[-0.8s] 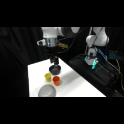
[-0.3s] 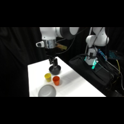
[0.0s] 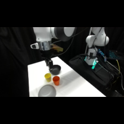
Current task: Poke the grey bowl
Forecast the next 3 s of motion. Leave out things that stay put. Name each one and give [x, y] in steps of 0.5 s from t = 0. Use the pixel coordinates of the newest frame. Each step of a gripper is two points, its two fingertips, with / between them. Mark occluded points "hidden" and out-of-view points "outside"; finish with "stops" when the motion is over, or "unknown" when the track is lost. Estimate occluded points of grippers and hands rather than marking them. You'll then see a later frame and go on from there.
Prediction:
black robot gripper: [50, 71]/[47, 66] [43, 77]/[41, 71] [40, 79]/[40, 78] [43, 86]/[43, 85] [46, 90]/[46, 90] [44, 83]/[43, 83] [42, 77]/[42, 77]

